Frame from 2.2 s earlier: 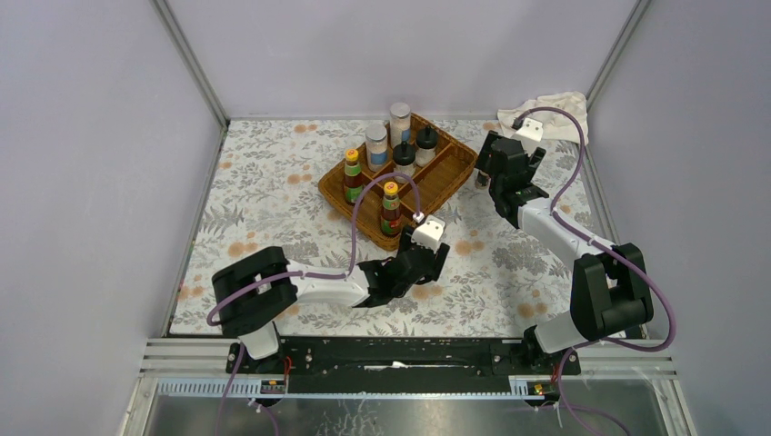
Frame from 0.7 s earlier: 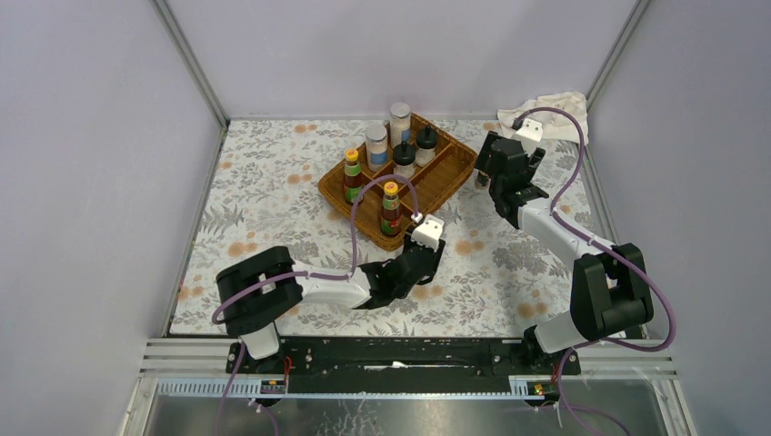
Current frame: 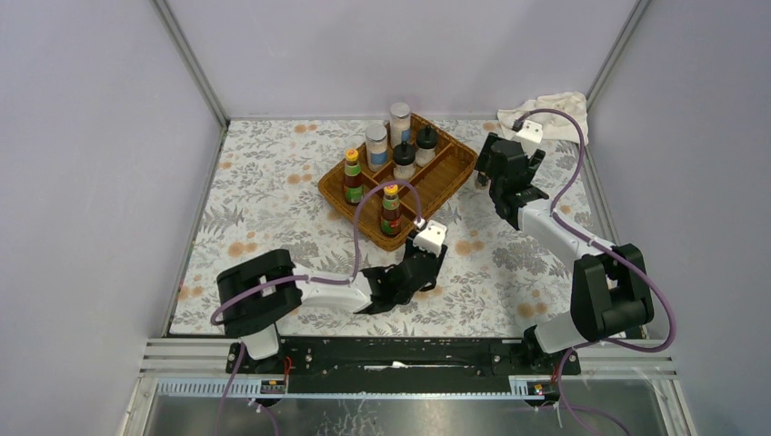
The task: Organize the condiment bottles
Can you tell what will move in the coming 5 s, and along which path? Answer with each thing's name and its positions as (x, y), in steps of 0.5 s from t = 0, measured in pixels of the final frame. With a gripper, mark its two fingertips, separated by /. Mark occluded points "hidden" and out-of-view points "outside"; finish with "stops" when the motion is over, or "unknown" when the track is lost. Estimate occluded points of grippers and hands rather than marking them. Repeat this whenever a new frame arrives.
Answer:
robot's left gripper: (426, 248)/(441, 255) (434, 234)/(450, 241) (438, 203)/(455, 209) (416, 165)/(433, 168) (419, 166)/(435, 170) (419, 166)/(434, 169) (423, 166)/(438, 169) (421, 170)/(436, 173) stops

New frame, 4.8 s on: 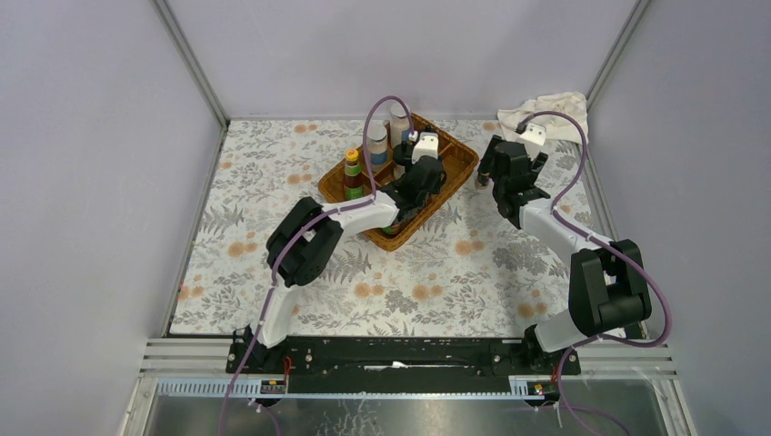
robot's left gripper: (418, 174)/(433, 175) (415, 173)/(435, 174) (414, 173)/(437, 174) (413, 171)/(436, 172) (415, 153)/(439, 154) (399, 116)/(430, 116) (352, 118)/(389, 113) (340, 129)/(380, 122) stops
robot's right gripper: (492, 158)/(522, 170) (491, 158)/(521, 170) (491, 158)/(521, 170) (491, 158)/(520, 170) (491, 158)/(520, 170) (486, 158)/(516, 169) (481, 156)/(512, 164) (479, 156)/(509, 164) (476, 159)/(504, 165) (476, 161)/(499, 166) (482, 160)/(496, 163)

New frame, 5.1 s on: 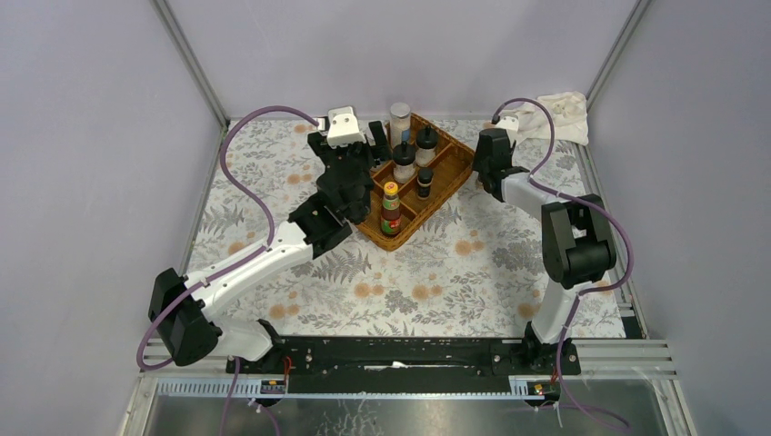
small black-capped spice jar: (483, 175) (483, 175) (485, 171) (487, 153) (469, 148) (455, 156) (446, 166) stops
robot's right gripper: (482, 159)/(497, 163) (484, 159)/(498, 162) (484, 157)/(499, 160) (485, 139)/(501, 142) (468, 135)/(483, 136) (450, 143)/(466, 143) (440, 154)/(455, 153) (438, 155)/(452, 154) (438, 155)/(452, 153) (435, 156)/(455, 154) (432, 159)/(459, 156)

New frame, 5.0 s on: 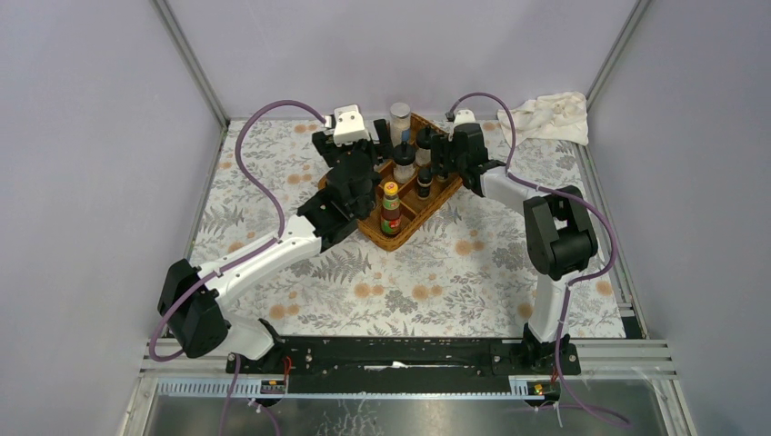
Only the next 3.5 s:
robot's left gripper: (339, 135)/(379, 126) (316, 65)/(360, 58) (297, 96)/(331, 93) (293, 118)/(325, 119) (257, 117)/(289, 116) (268, 119)/(299, 120) (280, 122)/(311, 125) (280, 123)/(311, 127)
robot's right gripper: (432, 159)/(459, 156) (429, 111)/(461, 105) (478, 110)/(512, 106) (490, 131)/(523, 128) (490, 125)/(523, 121) (501, 127)/(535, 127) stops

